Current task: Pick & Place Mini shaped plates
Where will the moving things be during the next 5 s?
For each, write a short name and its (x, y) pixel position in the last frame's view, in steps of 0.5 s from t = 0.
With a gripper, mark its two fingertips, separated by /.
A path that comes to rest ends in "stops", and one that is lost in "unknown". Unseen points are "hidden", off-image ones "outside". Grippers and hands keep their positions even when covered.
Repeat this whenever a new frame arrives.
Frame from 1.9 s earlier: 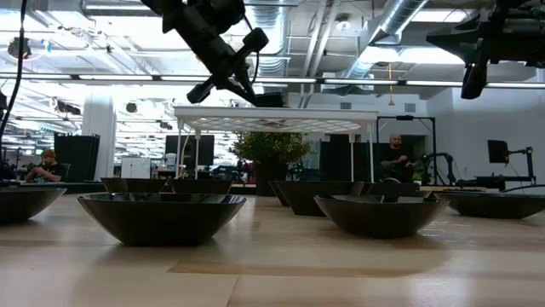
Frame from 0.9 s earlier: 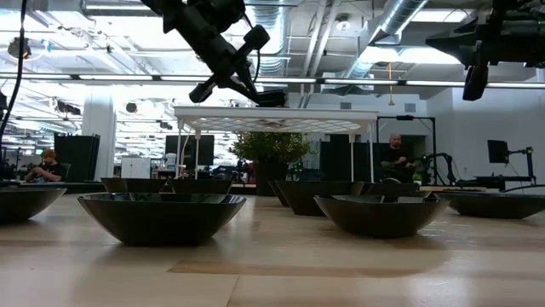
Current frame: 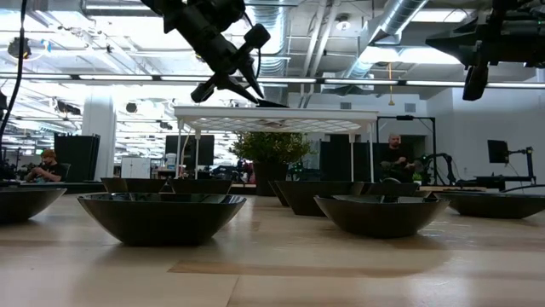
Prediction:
robot's left gripper: (259, 130)/(263, 126) (258, 130)/(263, 125) (251, 103)/(256, 98) (257, 82)/(260, 75) (251, 69)/(254, 60) (197, 117)/(203, 107) (162, 145)/(174, 137) (170, 179)/(181, 171) (173, 198)/(189, 187) (172, 226)/(193, 212) (166, 249)/(188, 236)

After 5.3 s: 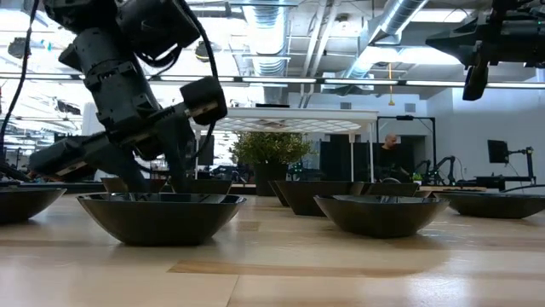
black mini plate: hidden hidden hidden (218, 114) (227, 69) (239, 37) (262, 40) (278, 64) (273, 94) (272, 98) (273, 101)
robot's left gripper: (167, 263)/(190, 251) (172, 270)/(196, 256) (177, 268)/(185, 263) (191, 227)/(192, 227) (209, 120)/(210, 119) (230, 84)/(230, 83) (250, 74)/(250, 73) (272, 103)/(273, 103) (263, 133)/(263, 132) stops

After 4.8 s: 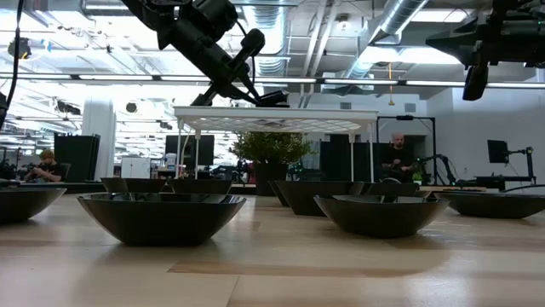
robot's left gripper: (262, 134)/(263, 133) (262, 135)/(264, 132) (260, 135)/(263, 132) (256, 133)/(263, 125) (251, 127)/(257, 118) (241, 138)/(248, 131) (246, 145)/(248, 143) (249, 144)/(250, 144) (255, 137)/(255, 137) stops

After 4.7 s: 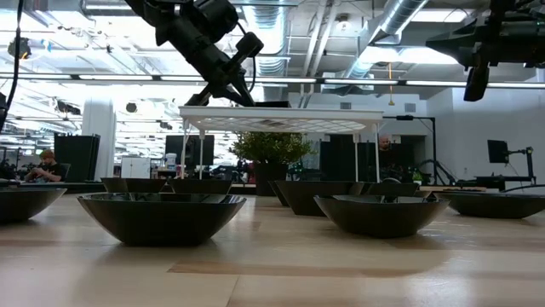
black mini plate: (278, 108) (278, 108) (272, 108) (251, 108) (251, 108) (251, 108) (251, 108) (258, 108) (264, 108) (269, 108) (270, 107)
black mini plate: (272, 107) (275, 107) (271, 106) (250, 106) (250, 106) (250, 106) (250, 106) (257, 106) (262, 106) (267, 105) (268, 105)
white plastic rack: (281, 152) (281, 152) (276, 152) (255, 152) (255, 152) (255, 152) (255, 152) (261, 152) (267, 152) (272, 152) (272, 152)
robot's left gripper: (256, 138)/(256, 138) (257, 137)/(257, 137) (257, 137)/(257, 136) (231, 132)/(231, 132) (191, 104)/(191, 103) (166, 131)/(166, 131) (172, 151)/(172, 151) (179, 153)/(179, 152) (183, 151)/(184, 151) (187, 149)/(187, 149) (187, 147)/(187, 146)

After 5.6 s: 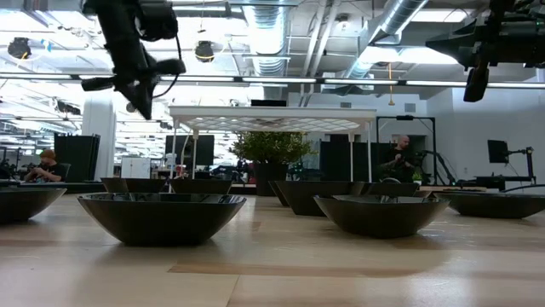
black square mini dish: (134, 188) (134, 188) (134, 188) (134, 188) (134, 188) (134, 188) (129, 186) (119, 157) (119, 115) (162, 87) (205, 60)
robot's left gripper: (153, 149)/(154, 149) (116, 189)/(122, 189) (121, 196)/(133, 194) (121, 205)/(134, 202) (122, 212)/(135, 209) (125, 214)/(133, 212) (128, 213)/(129, 213) (106, 185)/(106, 185) (105, 139)/(106, 139) (139, 96)/(139, 95) (193, 96)/(193, 96)

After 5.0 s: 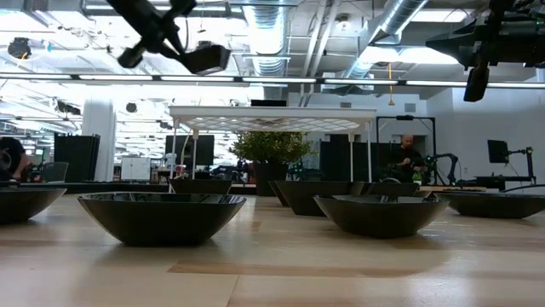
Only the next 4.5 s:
black square mini dish: (205, 60) (217, 76) (218, 91) (215, 97) (217, 101) stops
robot's left gripper: (193, 96)/(193, 96) (208, 111)/(208, 111) (205, 120)/(205, 120) (200, 130)/(201, 130) (204, 132)/(204, 132) (205, 135)/(205, 134) (203, 134)/(209, 131) (189, 93)/(194, 87) (182, 56)/(188, 47) (177, 88)/(186, 80)

